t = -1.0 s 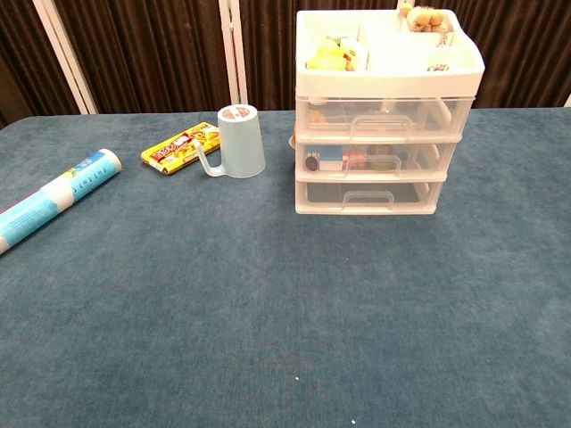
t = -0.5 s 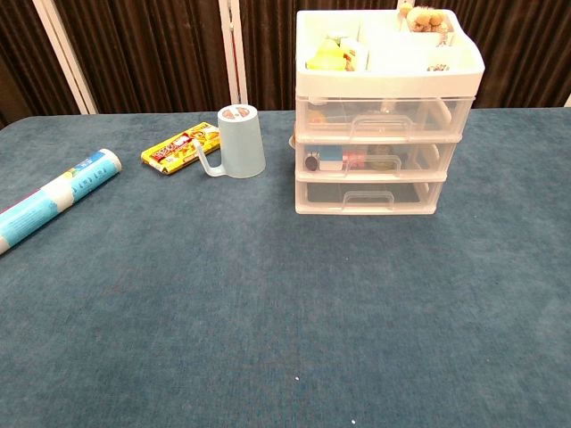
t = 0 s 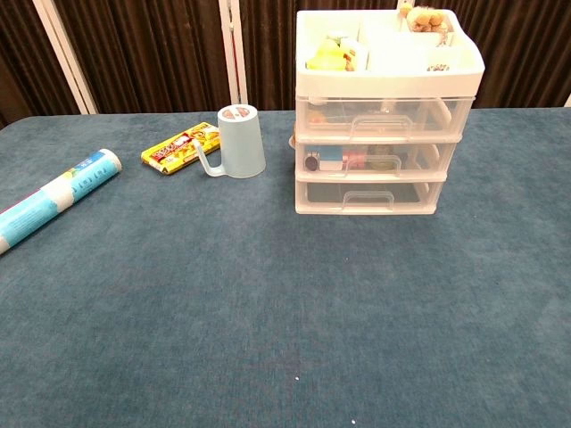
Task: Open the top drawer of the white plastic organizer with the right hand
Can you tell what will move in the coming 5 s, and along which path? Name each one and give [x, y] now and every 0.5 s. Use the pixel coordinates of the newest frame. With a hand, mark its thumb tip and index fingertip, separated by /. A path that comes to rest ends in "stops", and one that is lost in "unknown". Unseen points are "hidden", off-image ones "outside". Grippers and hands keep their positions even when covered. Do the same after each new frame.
clear plastic top drawer: [382, 118] [382, 118] [382, 118] [382, 118] [382, 118] [382, 118] [382, 118] [379, 118] [372, 118] [368, 123] [366, 130]
white plastic organizer: [382, 109] [382, 109] [382, 109] [382, 109] [382, 109] [382, 109] [382, 109] [380, 110] [374, 112] [370, 115] [369, 116]
right robot hand: outside outside [451, 153]/[409, 125] [399, 158]/[377, 138] [392, 146]/[371, 134] [378, 132]/[358, 128] [370, 136]/[356, 134] [374, 130]/[354, 130] [366, 124]/[341, 128] [366, 132]/[335, 136] [367, 151]/[337, 151]

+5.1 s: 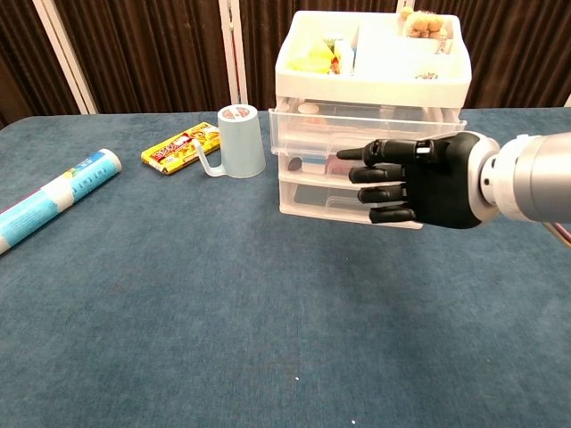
clear plastic top drawer: [366, 131] [366, 131] [366, 131] [366, 131] [365, 132] [365, 136] [367, 146] [368, 152] [369, 158] stops
right robot hand: [367, 155]/[337, 154] [377, 178]/[356, 161] [409, 133]/[376, 102] [436, 141]/[402, 100] [440, 149]/[406, 125] [429, 146]/[396, 149] [439, 157]/[404, 165] [446, 161]/[408, 171] [444, 177]/[406, 153] [452, 170]/[424, 104] outside

